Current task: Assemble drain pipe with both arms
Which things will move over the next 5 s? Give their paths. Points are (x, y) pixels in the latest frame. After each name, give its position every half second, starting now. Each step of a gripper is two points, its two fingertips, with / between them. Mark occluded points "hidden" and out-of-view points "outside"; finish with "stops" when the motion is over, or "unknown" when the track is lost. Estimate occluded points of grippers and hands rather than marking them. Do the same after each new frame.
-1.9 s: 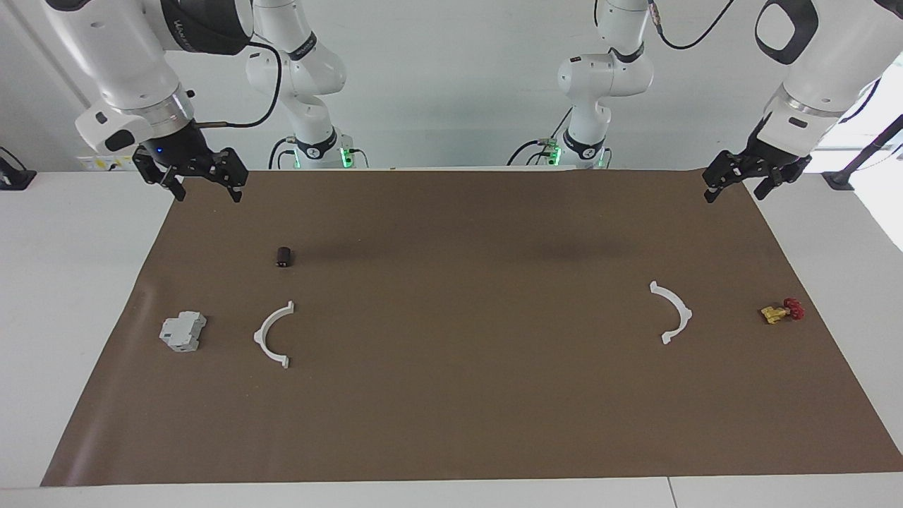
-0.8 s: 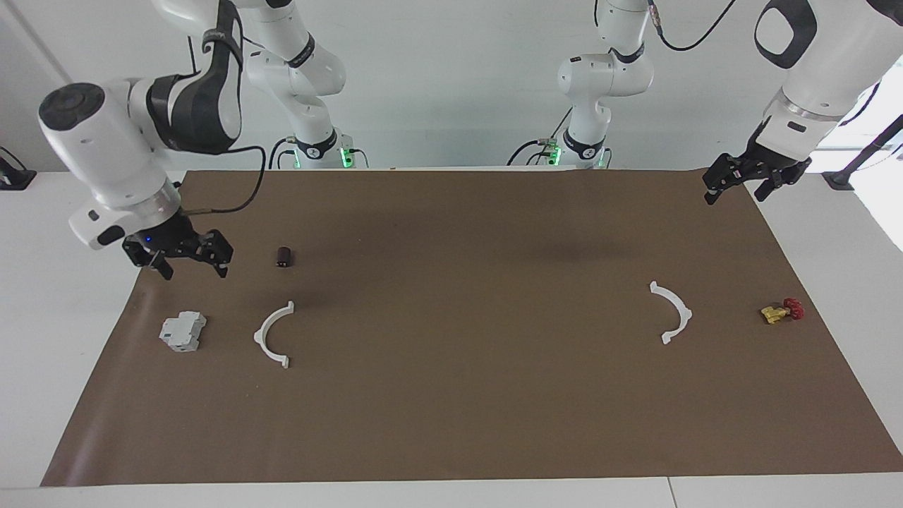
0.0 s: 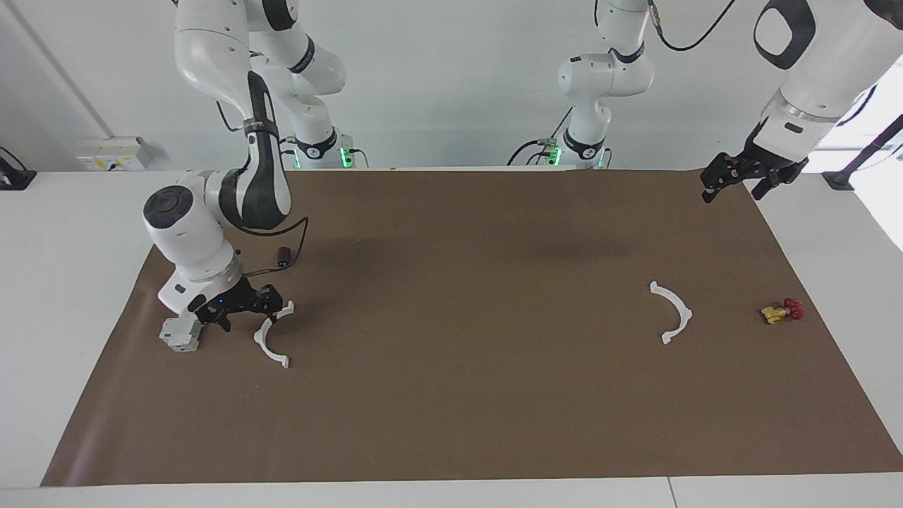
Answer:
white half-ring pipe clamp: (272, 334) (272, 334) (272, 334) (281, 333) (354, 323) (432, 308) (471, 307) (476, 313) stops
white half-ring pipe clamp: (673, 312) (673, 312) (673, 312) (673, 312) (673, 312) (673, 312) (673, 312) (673, 312) (673, 311) (652, 308) (598, 309)
robot's left gripper: (709, 199)/(756, 195) (708, 198)/(754, 194) (708, 198)/(754, 195) (706, 220)/(752, 216) (704, 265)/(747, 261) (697, 308)/(738, 305) (681, 312)/(721, 312) (677, 313)/(707, 315) (685, 314)/(694, 315) (672, 309)/(681, 309) (610, 309)/(619, 309)
robot's right gripper: (228, 329)/(272, 321) (236, 343)/(270, 336) (243, 344)/(267, 339) (255, 343)/(264, 341) (334, 330)/(344, 329) (435, 305)/(445, 304) (456, 314)/(465, 313) (459, 321)/(472, 319) (408, 318)/(451, 313) (240, 240)/(294, 242) (202, 209)/(254, 208)

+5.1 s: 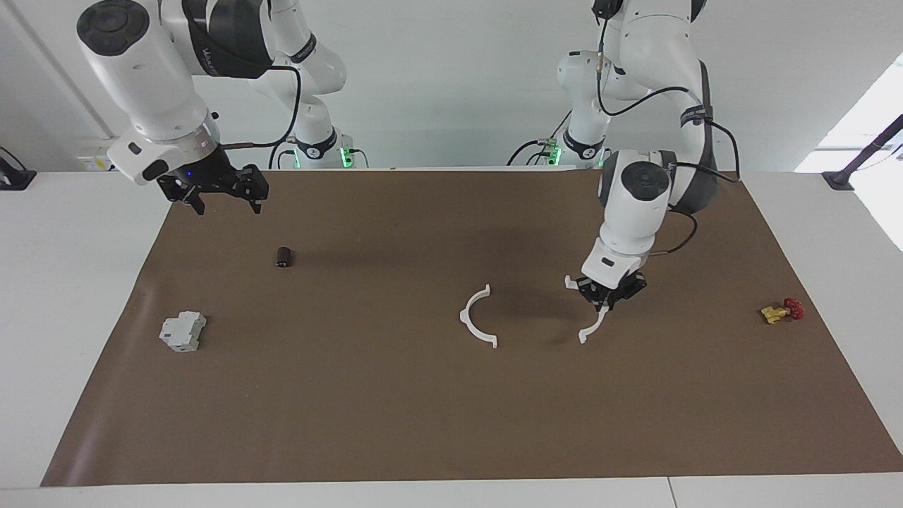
white half-ring pipe clamp: (588, 309) (560, 311) (531, 313) (503, 315) stops
robot's left gripper: (597, 308)/(606, 307) (532, 315)/(541, 314) (522, 316)/(531, 314) (513, 313)/(521, 312) (511, 313)/(523, 311) (500, 313)/(538, 306) (562, 305)/(603, 297) (630, 269)/(673, 267) (680, 231)/(724, 227) (702, 211)/(747, 205) (714, 205)/(758, 198)
robot's right gripper: (204, 210)/(256, 210) (207, 201)/(260, 199) (200, 207)/(253, 206) (193, 207)/(245, 207) (192, 208)/(244, 208) (178, 200)/(231, 202) stops

